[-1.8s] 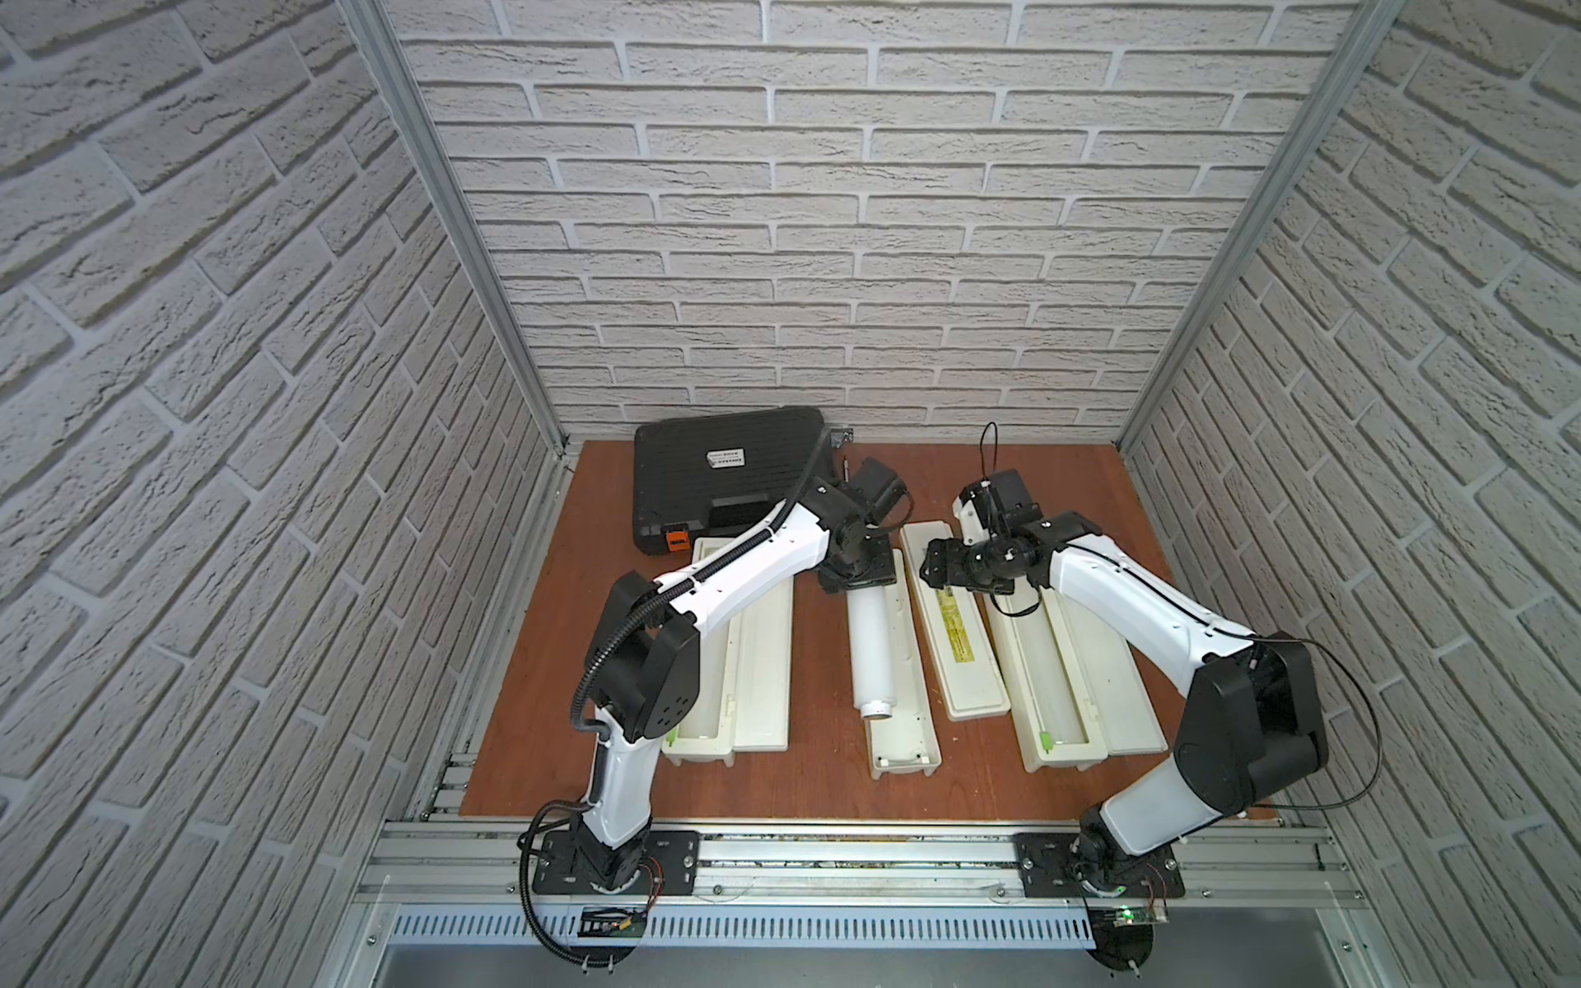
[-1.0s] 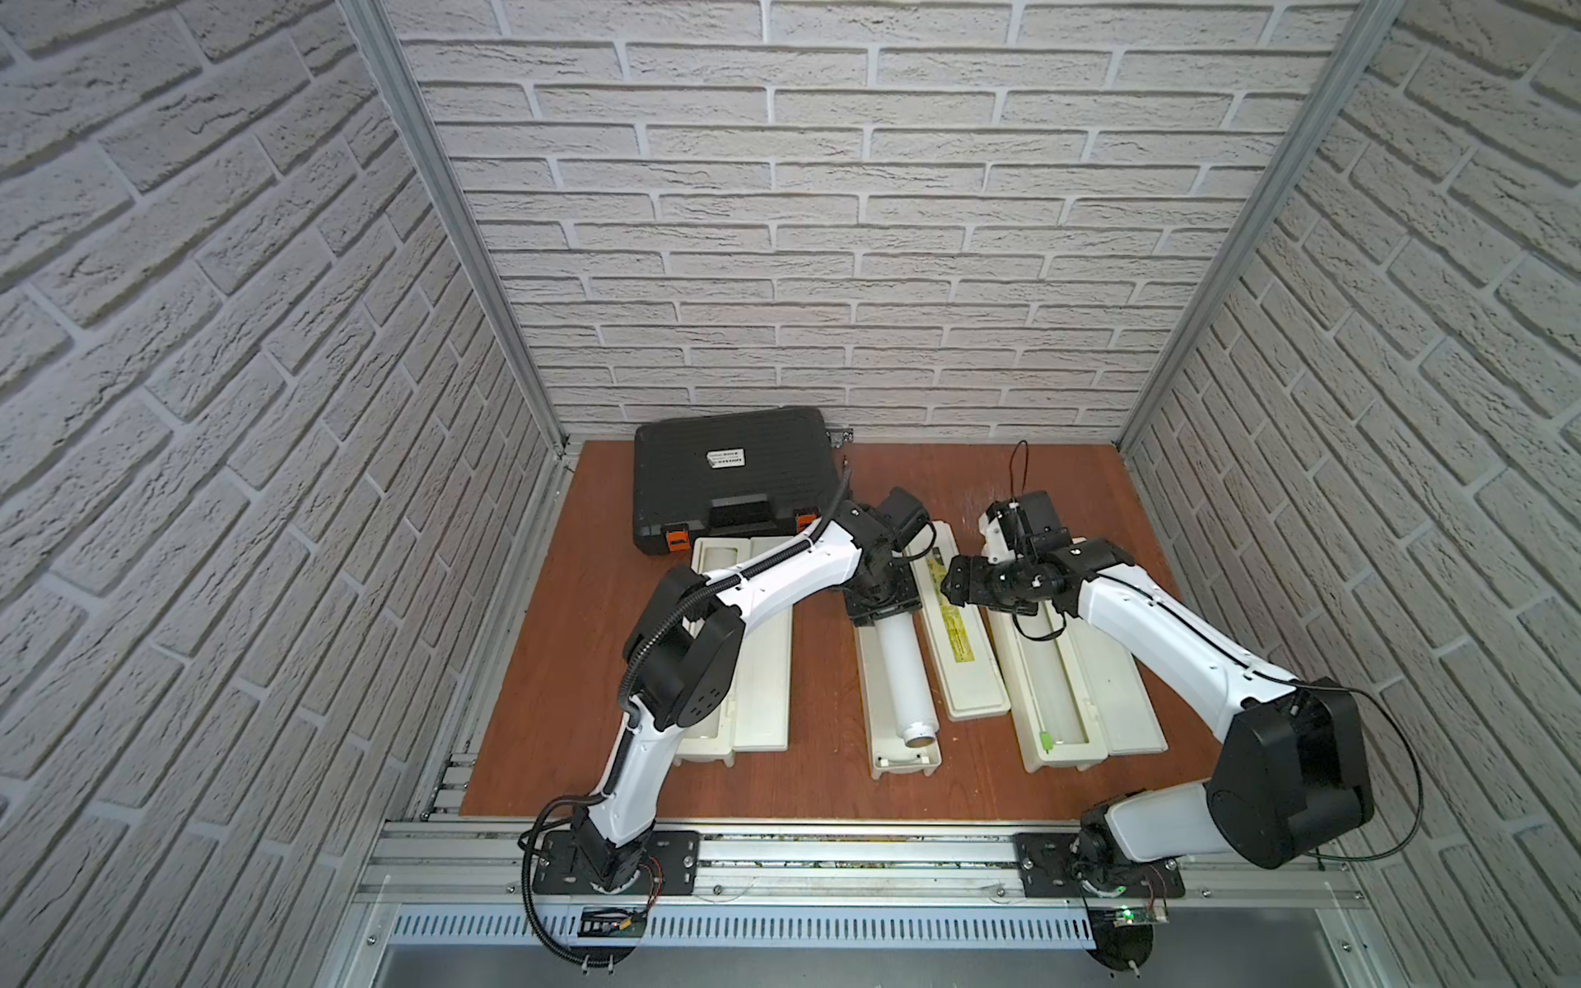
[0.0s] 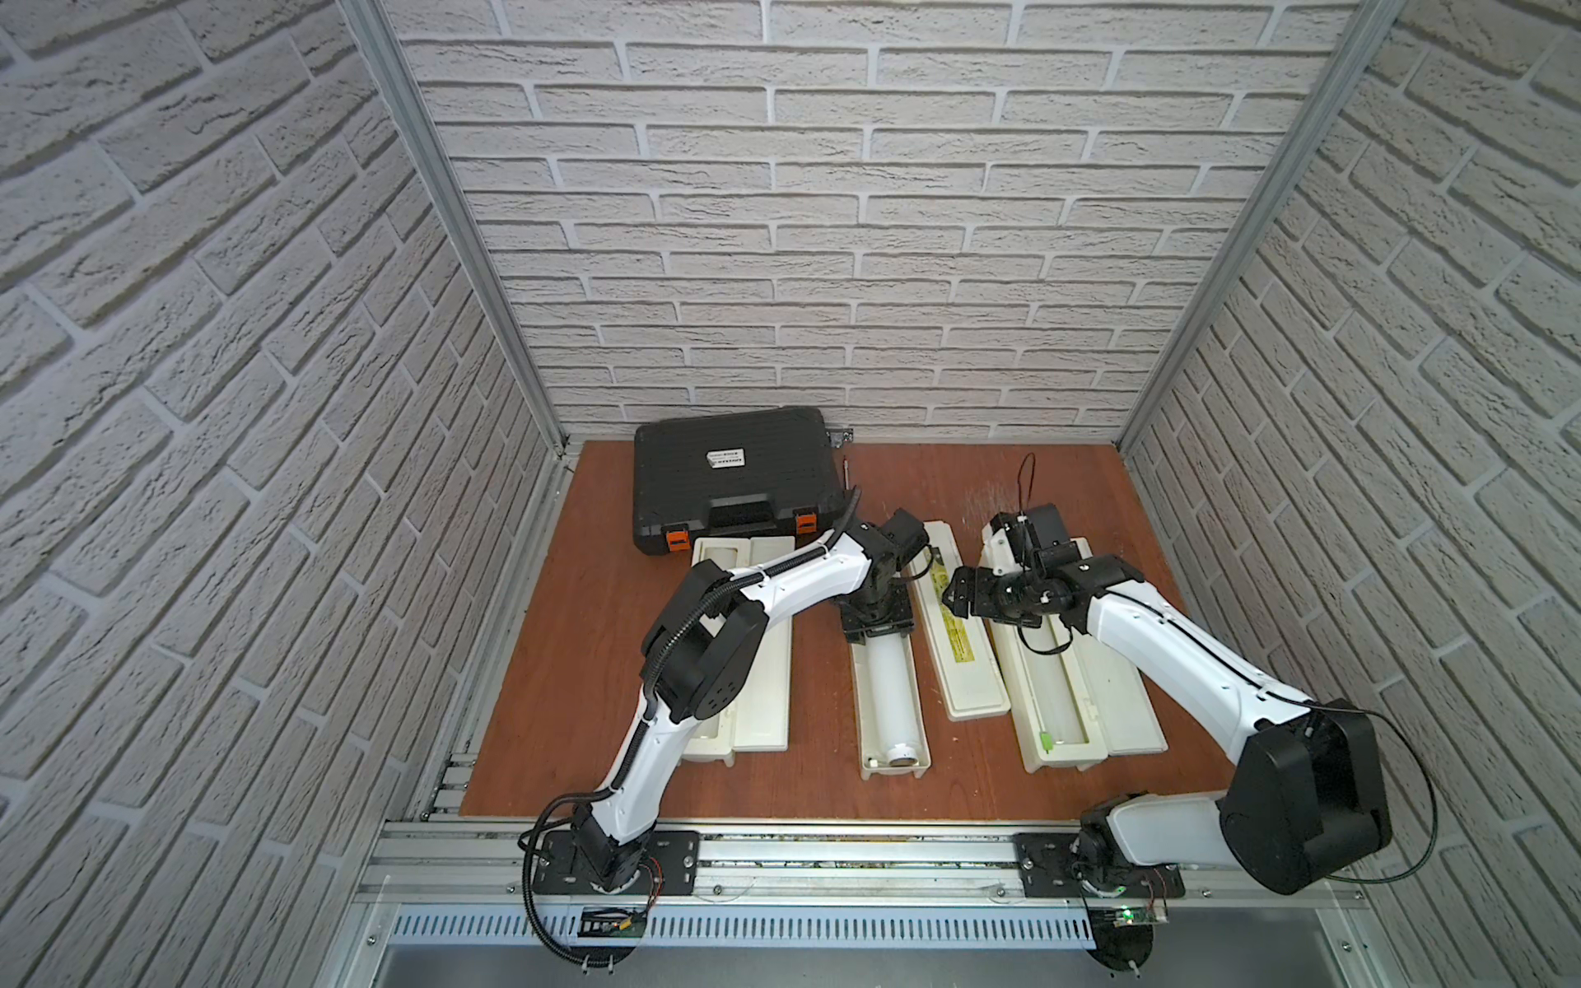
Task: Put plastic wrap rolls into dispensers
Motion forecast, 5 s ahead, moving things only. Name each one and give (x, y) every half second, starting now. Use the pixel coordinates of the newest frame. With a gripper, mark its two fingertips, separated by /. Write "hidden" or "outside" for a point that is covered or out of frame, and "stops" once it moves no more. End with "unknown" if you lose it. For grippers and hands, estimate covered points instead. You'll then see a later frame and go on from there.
cream dispenser lid with yellow label: (956, 620) (956, 620) (956, 620) (956, 617) (956, 615) (956, 615) (956, 615) (968, 622) (954, 662) (902, 645) (881, 648)
robot's left gripper: (869, 641)/(904, 634) (848, 635)/(907, 628) (843, 590)/(902, 580) (782, 560)/(838, 545) (779, 559)/(834, 545) (783, 559)/(837, 545) (784, 560)/(838, 545) (791, 572)/(844, 562) (811, 586)/(864, 586) (809, 637)/(862, 647) (827, 660)/(879, 675)
robot's right gripper: (945, 598)/(992, 606) (932, 598)/(981, 604) (905, 547)/(959, 548) (910, 566)/(963, 563) (912, 564)/(965, 559) (918, 565)/(970, 556) (912, 564)/(963, 560) (933, 561)/(983, 563) (921, 586)/(979, 591) (871, 570)/(926, 573) (846, 567)/(900, 568)

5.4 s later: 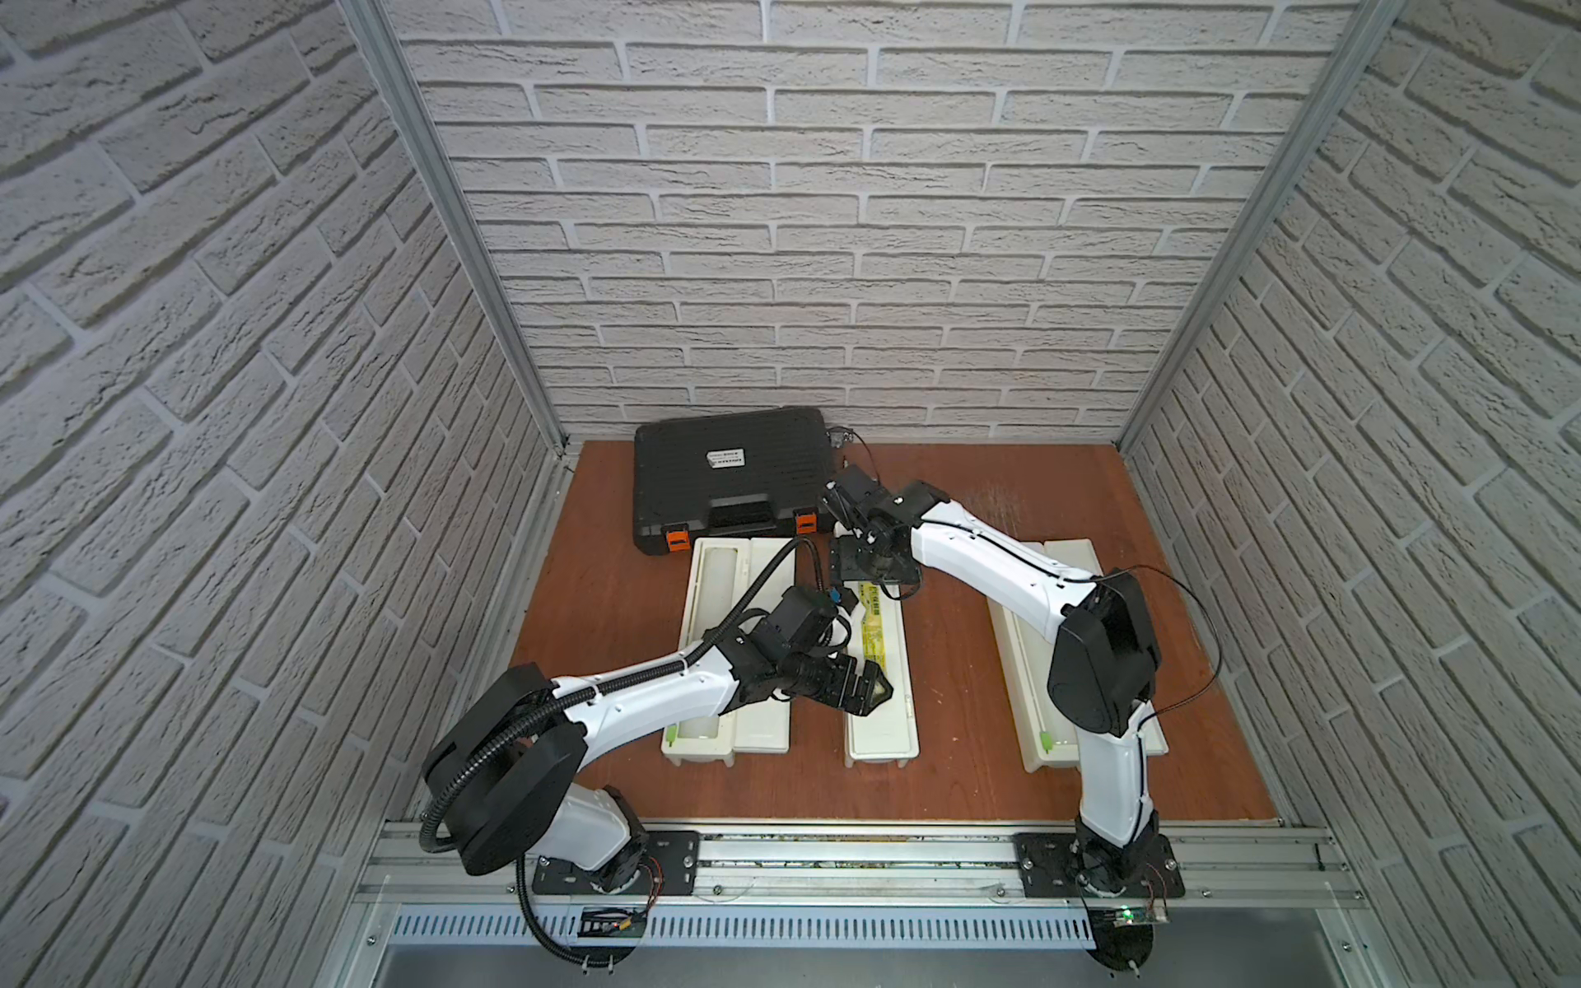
cream dispenser tray: (877, 659) (874, 657) (897, 650) (907, 643) stops
cream dispenser lid with yellow label: (877, 650) (874, 647) (897, 640) (909, 634) stops
robot's left gripper: (838, 676)/(888, 691) (847, 682)/(891, 695) (874, 676)/(904, 686) (881, 675)/(907, 680) (880, 672)/(904, 674) (877, 670)/(901, 671) (871, 667)/(898, 666) (864, 681)/(901, 683) (869, 703)/(898, 707) (873, 704)/(902, 707) (851, 681)/(887, 683)
robot's right gripper: (841, 573)/(894, 573) (849, 575)/(900, 578) (868, 576)/(919, 578) (870, 563)/(927, 568) (878, 529)/(936, 533) (913, 662)/(960, 664) (903, 701)/(927, 711) (906, 694)/(925, 705) (906, 691)/(924, 704) (911, 662)/(940, 675) (895, 580)/(922, 594)

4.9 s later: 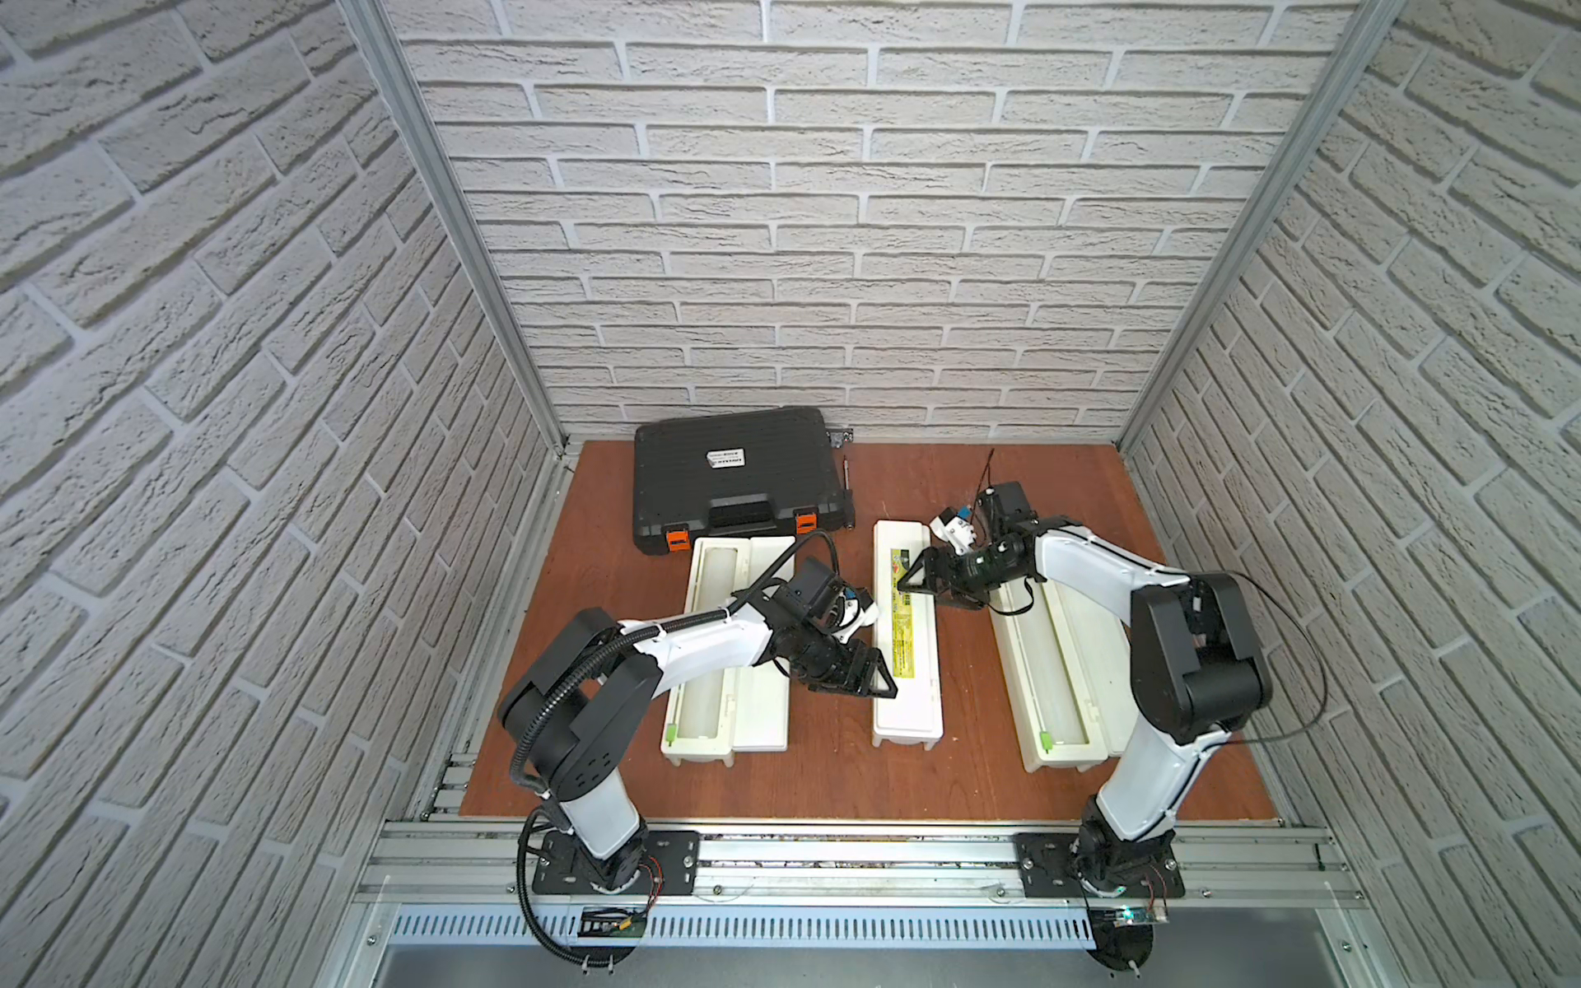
robot's left gripper: (857, 689)/(891, 692) (836, 575)/(871, 569) (854, 555)/(881, 545) (857, 564)/(885, 557) (872, 572)/(898, 567) (838, 546)/(873, 539) (807, 520)/(844, 514) (793, 534)/(829, 526) (798, 553)/(833, 542) (827, 568)/(862, 560) (845, 569)/(882, 563)
robot's right gripper: (900, 587)/(930, 600) (895, 576)/(914, 590) (893, 572)/(911, 588) (889, 551)/(903, 565) (896, 553)/(914, 565) (916, 541)/(960, 549) (886, 600)/(941, 597) (871, 608)/(923, 604) (870, 605)/(915, 604) (871, 597)/(912, 602) (868, 588)/(914, 595)

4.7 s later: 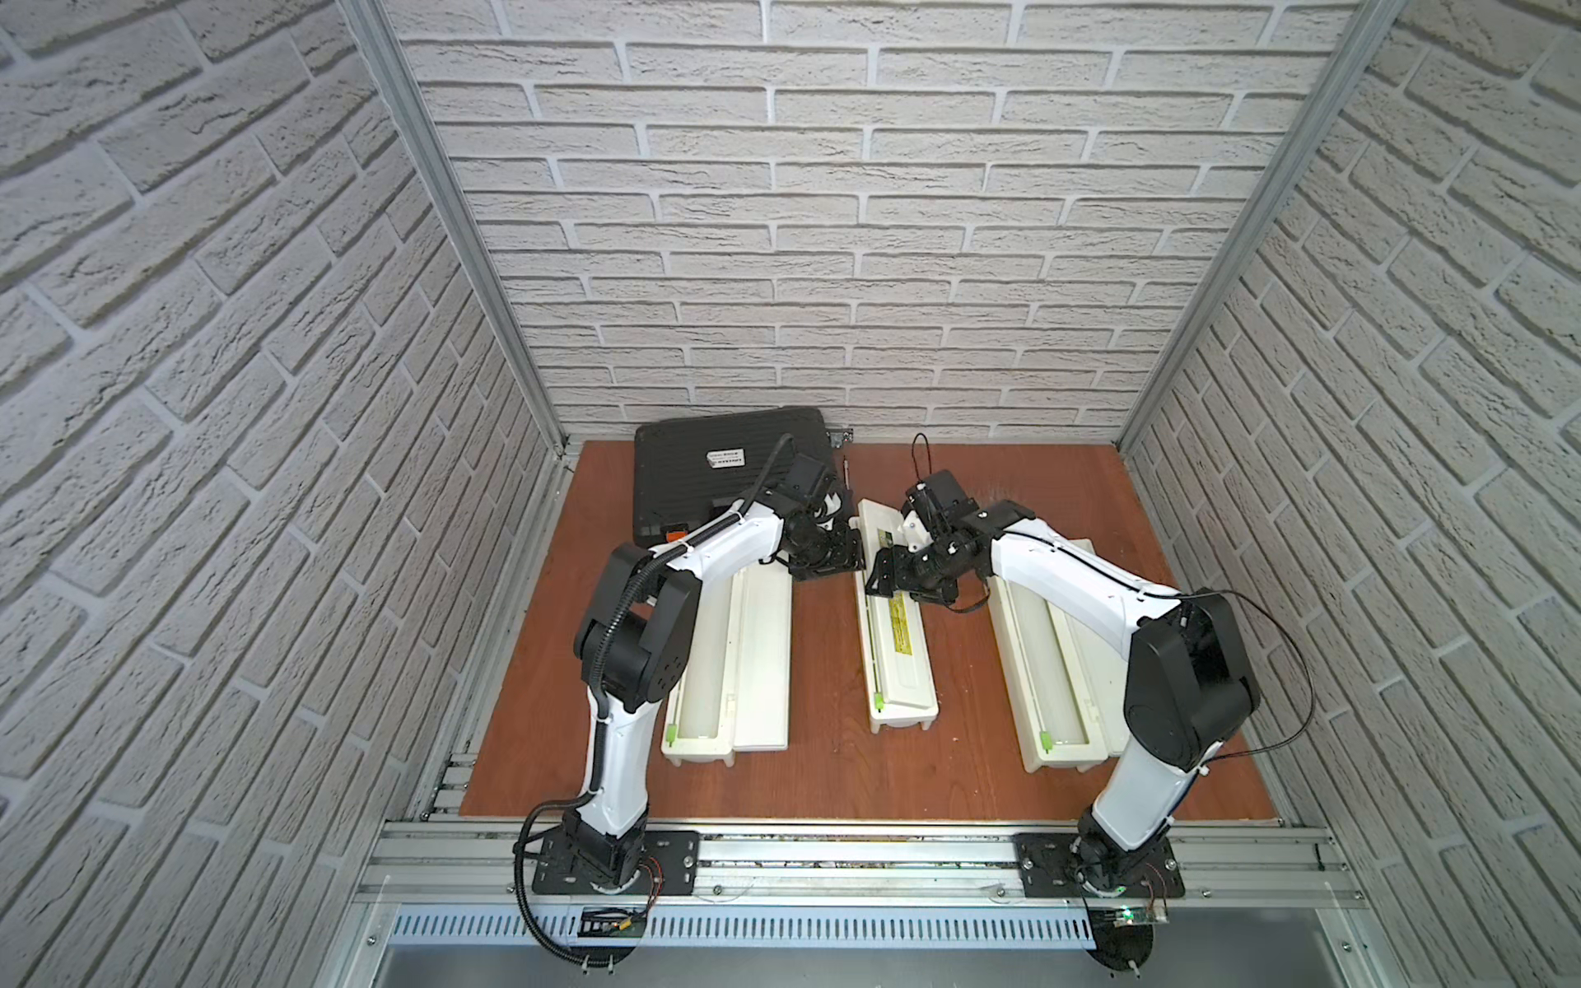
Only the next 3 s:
cream dispenser lid with yellow label: (897, 610) (926, 598) (949, 610) stops
robot's left gripper: (833, 572)/(869, 565) (875, 552)/(914, 549) (872, 566)/(913, 569) (592, 551)/(656, 537) (582, 597)/(638, 584) (609, 581)/(666, 578) (608, 578)/(665, 575)
robot's right gripper: (868, 591)/(907, 597) (889, 573)/(939, 580) (939, 597)/(996, 600) (1037, 591)/(1102, 602) (1012, 575)/(1072, 581) (993, 573)/(1050, 570) (992, 574)/(1050, 570)

